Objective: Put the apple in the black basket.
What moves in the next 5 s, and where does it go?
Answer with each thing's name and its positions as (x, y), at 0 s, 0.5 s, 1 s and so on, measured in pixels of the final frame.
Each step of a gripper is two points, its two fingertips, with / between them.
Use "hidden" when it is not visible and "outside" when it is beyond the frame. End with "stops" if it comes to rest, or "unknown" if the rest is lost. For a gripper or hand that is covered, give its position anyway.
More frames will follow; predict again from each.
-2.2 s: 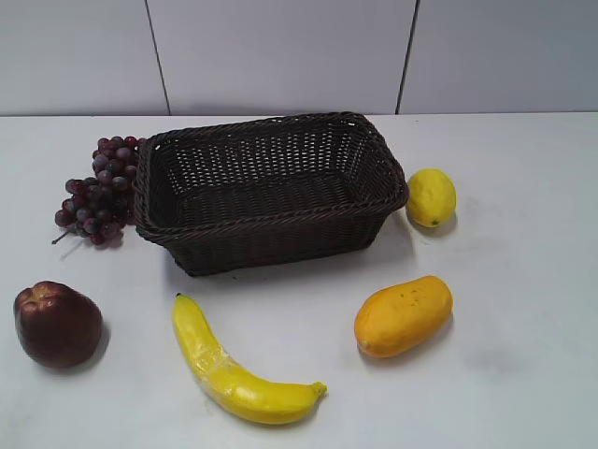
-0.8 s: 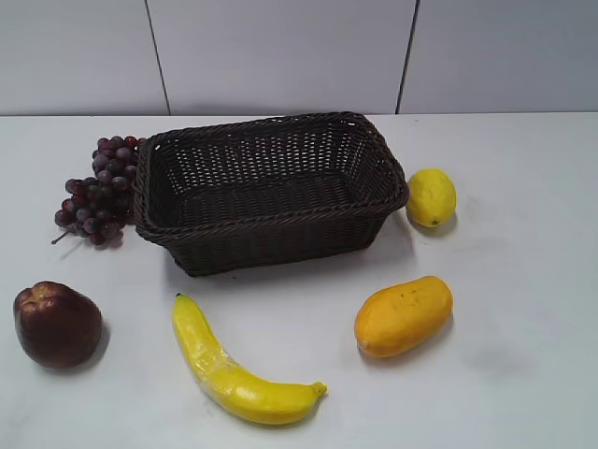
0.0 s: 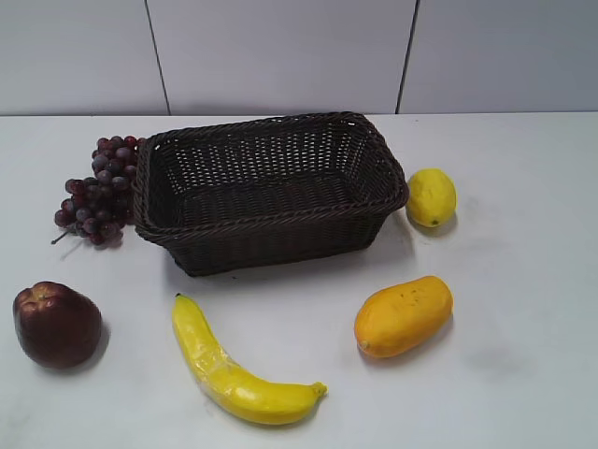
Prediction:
dark red apple: (58, 325) (58, 325) (58, 325) (58, 325) (59, 327) (58, 331) (57, 312) (67, 194) (129, 93) (230, 116) (258, 159)
robot's left gripper: outside outside outside outside/(31, 315) (22, 306)/(66, 325) (27, 322)/(68, 340) (23, 330)/(64, 347) (31, 187)/(72, 202) (76, 9)/(121, 22) (212, 82)/(249, 101) (237, 139)/(270, 158)

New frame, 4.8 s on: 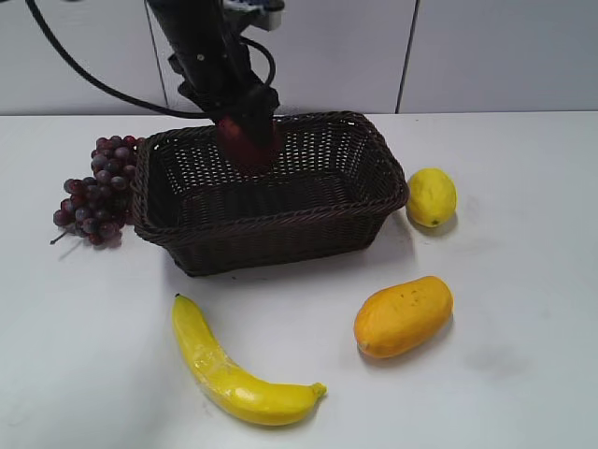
dark red apple: (249, 141) (267, 177) stops
robot's left gripper: (230, 124)/(264, 144) (251, 163)/(284, 179) (249, 174)/(288, 190) (222, 105)/(265, 119) (139, 39)/(188, 44) outside/(39, 72) outside outside stops

